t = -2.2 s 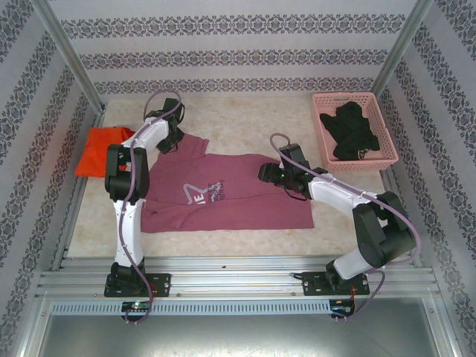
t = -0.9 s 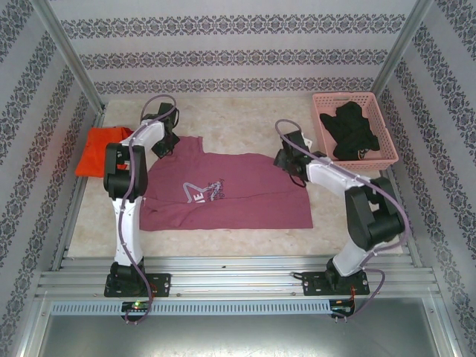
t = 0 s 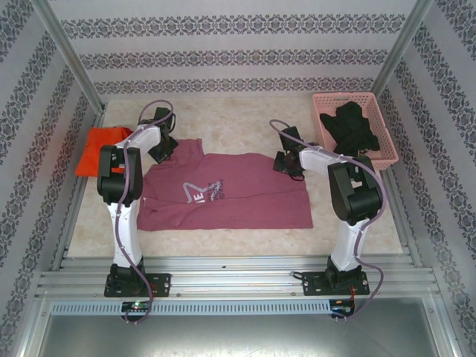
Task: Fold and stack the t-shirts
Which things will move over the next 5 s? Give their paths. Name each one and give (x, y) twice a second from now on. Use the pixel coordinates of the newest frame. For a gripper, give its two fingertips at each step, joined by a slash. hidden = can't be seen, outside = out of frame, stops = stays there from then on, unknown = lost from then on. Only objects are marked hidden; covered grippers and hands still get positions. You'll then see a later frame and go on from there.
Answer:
robot's right gripper: (279, 167)/(287, 170) (282, 170)/(282, 170) (274, 193)/(279, 193) (284, 167)/(299, 172) (279, 191)/(285, 193) (267, 188)/(277, 189) (279, 196)/(287, 198) (284, 188)/(285, 188) (281, 189)/(288, 191) (284, 191)/(284, 191) (281, 188)/(286, 190)

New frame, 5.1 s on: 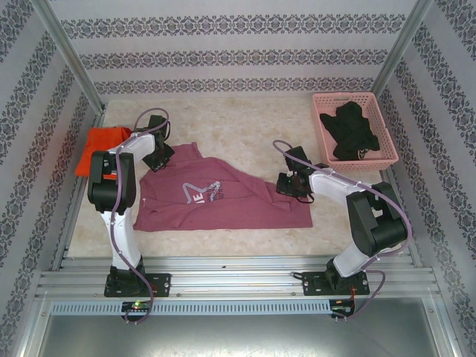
robot's right gripper: (280, 189)/(285, 190) (279, 192)/(286, 194) (281, 195)/(285, 196) (285, 190)/(285, 190) (289, 172)/(289, 172) (285, 174)/(293, 176) (284, 178)/(288, 180) (285, 179)/(292, 181) (289, 179)/(289, 179) (290, 170)/(290, 170) (289, 159)/(293, 160)

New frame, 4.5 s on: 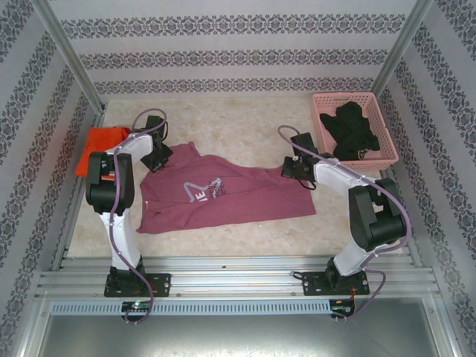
maroon printed t-shirt: (217, 191) (218, 190) (218, 190) (218, 190) (219, 190) (222, 188) (223, 186) stops
robot's left gripper: (160, 164)/(160, 164) (160, 164)/(160, 164) (159, 164)/(159, 164) (159, 164)/(159, 164) (160, 164)/(160, 164) (160, 164)/(160, 164) (158, 154)/(158, 154) (157, 149)/(157, 149) (157, 149)/(157, 149) (156, 152)/(156, 152) (157, 157)/(157, 157)
robot's right gripper: (290, 170)/(290, 170) (289, 159)/(293, 160) (290, 153)/(297, 155) (291, 177)/(294, 178) (293, 172)/(293, 172) (294, 152)/(294, 152) (296, 141)/(296, 141) (292, 134)/(304, 138) (287, 134)/(296, 137) (284, 173)/(293, 176) (290, 184)/(300, 187)

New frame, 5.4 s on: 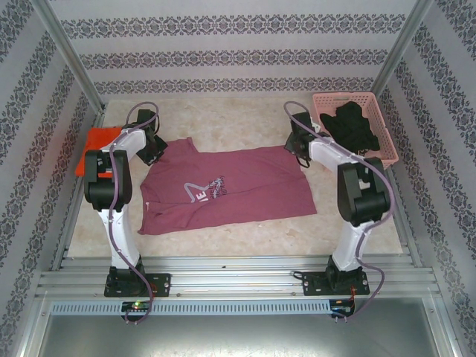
maroon printed t-shirt: (225, 185) (225, 185) (225, 185) (225, 186) (225, 186) (225, 193) (226, 198) (226, 202) stops
robot's left gripper: (157, 157)/(157, 157) (157, 157)/(157, 157) (157, 157)/(157, 157) (157, 155)/(157, 155) (152, 144)/(152, 144) (151, 161)/(151, 161) (149, 183)/(149, 183) (147, 191)/(147, 191) (150, 214)/(150, 214) (150, 207)/(150, 207) (152, 221)/(152, 221)
robot's right gripper: (292, 145)/(302, 150) (290, 139)/(297, 143) (290, 142)/(292, 143) (293, 145)/(293, 145) (300, 142)/(300, 142) (305, 156)/(305, 156) (306, 166)/(306, 166) (307, 173)/(307, 173) (306, 184)/(306, 184) (305, 179)/(305, 179) (305, 178)/(305, 178)

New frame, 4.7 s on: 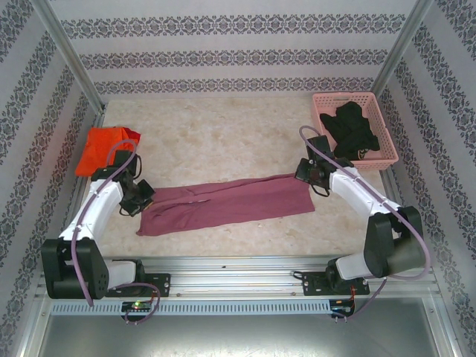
maroon printed t-shirt: (227, 204) (227, 204) (227, 205) (228, 196) (229, 185) (222, 178) (223, 177) (225, 175) (226, 173) (260, 169) (267, 169)
robot's left gripper: (148, 204)/(148, 204) (153, 227)/(153, 227) (143, 220)/(156, 210) (161, 218)/(173, 207) (168, 166)/(179, 157) (174, 135)/(193, 125) (157, 136)/(181, 128) (137, 174)/(163, 164) (151, 171)/(177, 162) (172, 169)/(195, 162) (183, 162)/(205, 157)
robot's right gripper: (306, 174)/(306, 174) (304, 184)/(304, 184) (289, 179)/(304, 183) (270, 185)/(281, 187) (274, 190)/(284, 193) (253, 205)/(264, 206) (232, 160)/(245, 159) (192, 142)/(202, 142) (206, 135)/(215, 138) (265, 129)/(273, 134) (269, 130)/(284, 132)

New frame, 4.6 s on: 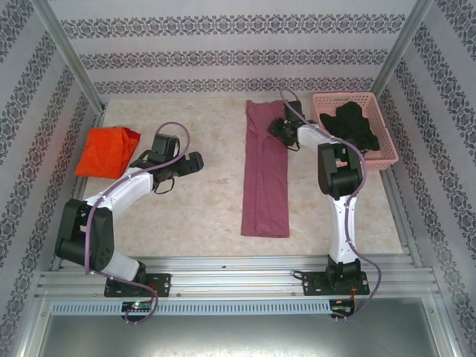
maroon printed t-shirt: (266, 169) (267, 169) (267, 169) (267, 169) (267, 169) (266, 164) (266, 158) (266, 153) (265, 150) (264, 148) (265, 146)
robot's left gripper: (175, 169)/(198, 162) (184, 159)/(205, 155) (187, 153)/(206, 165) (189, 167)/(203, 189) (190, 172)/(202, 195) (194, 179)/(203, 204) stops
robot's right gripper: (271, 130)/(280, 136) (268, 138)/(284, 136) (252, 219)/(258, 202) (262, 241)/(264, 228) (263, 228)/(263, 228) (261, 214)/(261, 214) (263, 175)/(263, 175) (262, 156)/(262, 156) (264, 152)/(264, 152) (265, 147)/(265, 147) (262, 151)/(268, 138)

